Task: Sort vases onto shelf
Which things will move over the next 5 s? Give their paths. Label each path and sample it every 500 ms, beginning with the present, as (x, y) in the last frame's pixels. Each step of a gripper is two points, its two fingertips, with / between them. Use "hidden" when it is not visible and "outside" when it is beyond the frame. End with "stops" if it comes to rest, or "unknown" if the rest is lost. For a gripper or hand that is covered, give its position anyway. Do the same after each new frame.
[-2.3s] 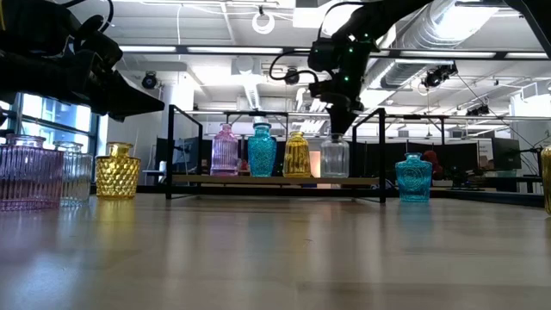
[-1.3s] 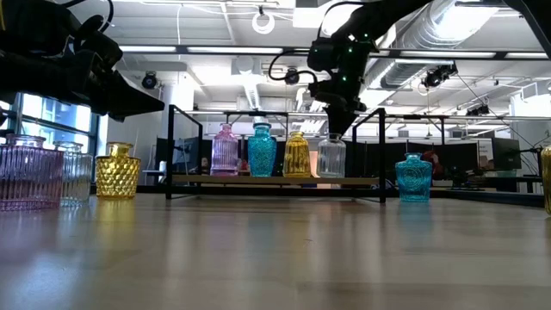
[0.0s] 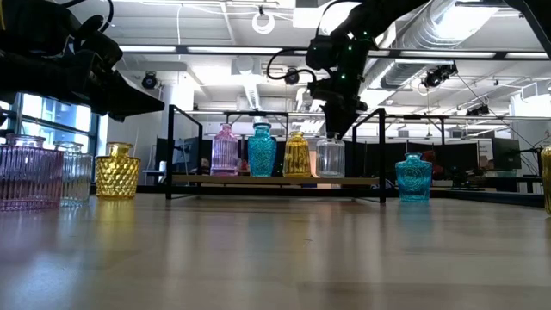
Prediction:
robot's right gripper: (329, 140)/(337, 140) (329, 140)/(331, 140) (327, 139)/(329, 140) (319, 129)/(325, 130) (317, 101)/(321, 102) (301, 123)/(301, 123) (304, 142)/(304, 142) (312, 144)/(312, 144) (310, 141)/(310, 141) (311, 144)/(311, 144) (318, 147)/(318, 147)

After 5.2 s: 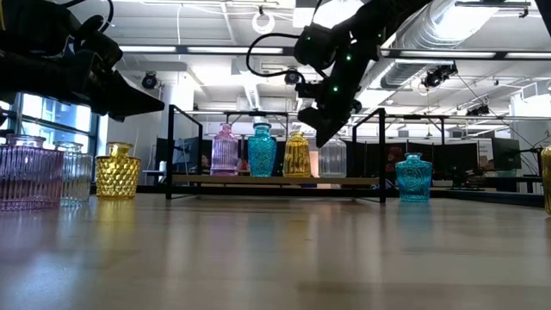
robot's right gripper: (319, 146)/(319, 146) (317, 133)/(317, 133) (319, 136)/(319, 136) (323, 139)/(323, 139) (329, 140)/(329, 140) (322, 112)/(322, 112) (328, 120)/(328, 120) (329, 108)/(329, 108) (274, 114)/(274, 114) (241, 146)/(241, 146) (240, 144)/(240, 144)

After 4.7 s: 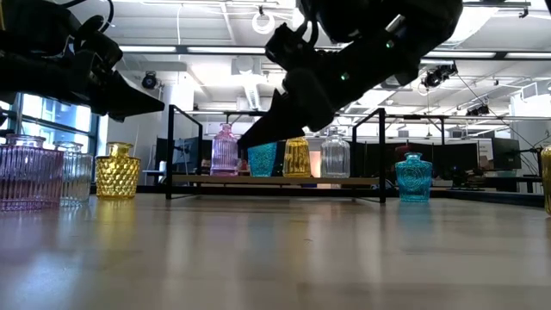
robot's left gripper: (164, 106)/(164, 106) (164, 106)/(164, 106) (164, 106)/(164, 106) (164, 106)/(164, 106) (164, 106)/(164, 106) (164, 106)/(164, 106) (164, 106)/(164, 106) (164, 106)/(164, 106) (164, 106)/(164, 106) (167, 98)/(167, 98) (169, 61)/(169, 61)
robot's right gripper: (240, 145)/(240, 145) (240, 144)/(240, 144) (240, 144)/(240, 144) (230, 140)/(230, 140) (251, 138)/(251, 138) (265, 151)/(265, 151) (269, 152)/(269, 152) (267, 149)/(267, 149) (231, 121)/(231, 121) (234, 131)/(234, 131) (235, 132)/(235, 132)

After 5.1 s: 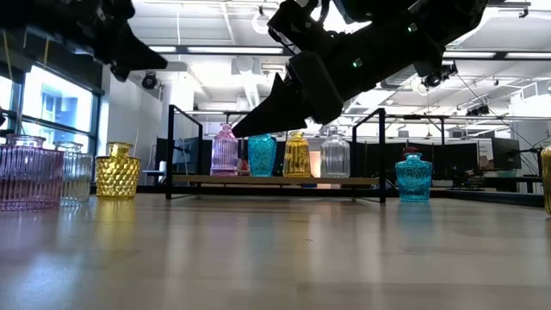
yellow diamond-pattern glass vase: (117, 171) (117, 171) (117, 171) (116, 171) (121, 157) (130, 133) (158, 112) (228, 163) (254, 169) (264, 172) (265, 172)
robot's left gripper: (167, 66)/(167, 65) (142, 104)/(141, 103) (124, 134)/(122, 135) (120, 142)/(118, 145) (114, 151)/(112, 152) (115, 121)/(114, 122) (155, 86)/(153, 86) (231, 141)/(229, 141) (242, 144)/(238, 146) (245, 118)/(241, 119) (216, 77)/(215, 75)
robot's right gripper: (235, 132)/(235, 132) (237, 136)/(237, 136) (238, 137)/(238, 137) (238, 137)/(238, 137) (239, 139)/(239, 139) (253, 146)/(253, 146) (303, 105)/(303, 105) (295, 107)/(295, 107) (295, 107)/(295, 107) (303, 117)/(303, 117) (284, 116)/(285, 116)

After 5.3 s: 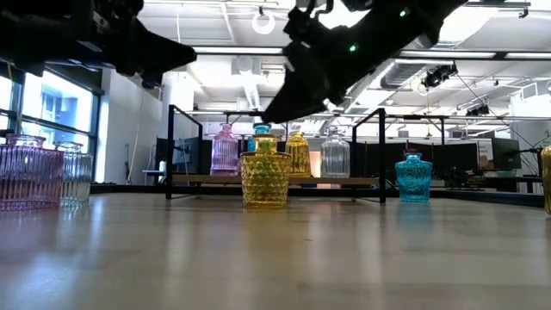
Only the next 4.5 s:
yellow diamond-pattern glass vase: (265, 172) (264, 172) (263, 171) (275, 165) (287, 159) (298, 154) stops
robot's right gripper: (263, 119)/(273, 120) (253, 147)/(273, 147) (250, 147)/(260, 148) (260, 103)/(271, 106) (284, 117)/(295, 119) (289, 136)/(301, 136) (290, 138)/(301, 138) (289, 139)/(303, 140) (286, 137)/(303, 138) (282, 112)/(299, 112)

